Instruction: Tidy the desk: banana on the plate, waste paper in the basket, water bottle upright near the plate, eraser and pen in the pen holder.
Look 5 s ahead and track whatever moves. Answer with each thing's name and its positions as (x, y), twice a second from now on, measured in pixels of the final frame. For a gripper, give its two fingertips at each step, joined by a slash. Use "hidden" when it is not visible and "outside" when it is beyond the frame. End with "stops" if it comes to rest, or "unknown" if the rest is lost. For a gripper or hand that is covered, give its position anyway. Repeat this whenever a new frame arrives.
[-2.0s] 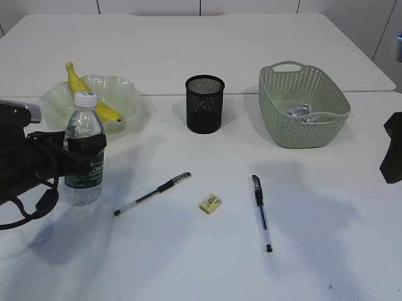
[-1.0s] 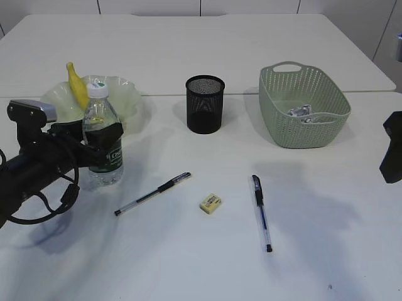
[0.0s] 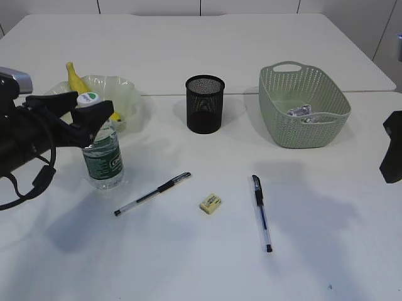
robot's left gripper: (86, 102)/(113, 110) (61, 51)/(93, 60) (28, 85)/(62, 88) outside outside/(9, 218) outside/(10, 203) outside outside outside stops
robot's right gripper: (391, 176)/outside (393, 176)/outside (397, 175)/outside (398, 176)/outside (392, 168)/outside (381, 159)/outside (291, 137)/(322, 125) (211, 155)/(236, 141) (207, 201)/(229, 185) (204, 213)/(226, 197) (203, 221)/(224, 205)

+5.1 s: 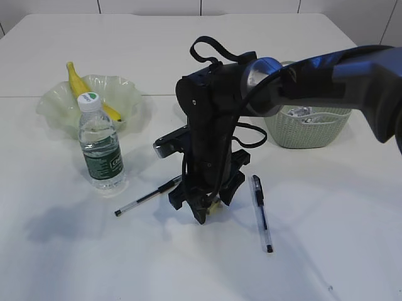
small yellow eraser: (210, 203) (210, 203) hidden hidden hidden hidden hidden hidden hidden (203, 105) (201, 117)
robot's right gripper: (201, 219)/(222, 203) (200, 221)/(220, 205) (205, 217)/(215, 209) (196, 200)/(207, 193) (182, 158)/(193, 152) (203, 104)/(214, 101) (207, 82)/(218, 79) (210, 77)/(221, 74) (205, 78)/(216, 76) (198, 77)/(217, 72) (198, 79)/(221, 75)

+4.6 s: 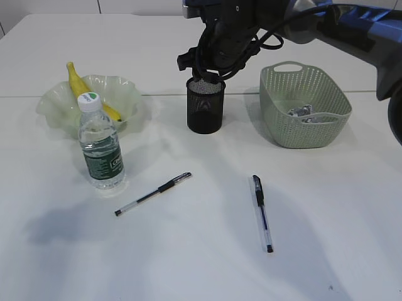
small yellow eraser: (203, 105) (200, 121) stops
robot's right gripper: (197, 77)/(218, 72) (202, 80)/(224, 75) (193, 69)/(215, 68) (215, 119)/(238, 113) (259, 189)/(283, 182) (247, 191)/(271, 187) (254, 200)/(276, 196) (252, 205)/(274, 201) (247, 204)/(269, 201) (244, 204)/(265, 201) (248, 205)/(263, 203)

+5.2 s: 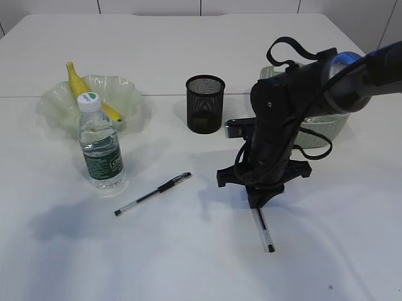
clear pen with black cap: (260, 214) (258, 192) (247, 146) (221, 65) (210, 33) (204, 39) (198, 59) (198, 71) (199, 83) (200, 94) (200, 95)
robot's right gripper: (253, 204)/(258, 203) (254, 203)/(257, 203) (246, 138)/(249, 138) (217, 46)/(220, 46) (209, 20)/(211, 20) (204, 29)/(206, 29) (195, 51)/(197, 50) (191, 53)/(200, 51) (199, 53)/(211, 50) (248, 23)/(263, 20) (279, 88)/(303, 81)

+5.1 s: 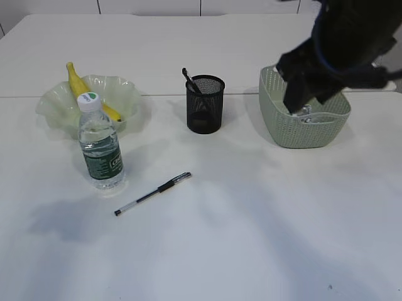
robot's left gripper: outside outside (94, 79)/(117, 90) (132, 101)/(151, 112) (140, 119)/(156, 132) (148, 148)/(161, 161) (153, 164)/(166, 175) (157, 170)/(170, 182) (159, 181)/(171, 192) (163, 184)/(176, 195) (161, 185)/(167, 190)
robot's right gripper: (289, 103)/(313, 95) (355, 161)/(381, 148) (368, 160)/(395, 146) (371, 162)/(398, 148) stops

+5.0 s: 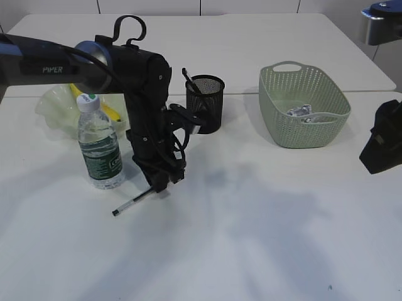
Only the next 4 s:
clear pen with black cap: (149, 192) (161, 174) (188, 98) (205, 24) (208, 19) (208, 29) (207, 40) (206, 55) (204, 83)
robot's left gripper: (160, 184)/(165, 189) (167, 181)/(168, 183) (197, 87)/(199, 88) (217, 3)/(220, 3) outside (216, 17)/(218, 17) (213, 28)/(215, 28) (211, 43)/(213, 44) (209, 50)/(215, 50)

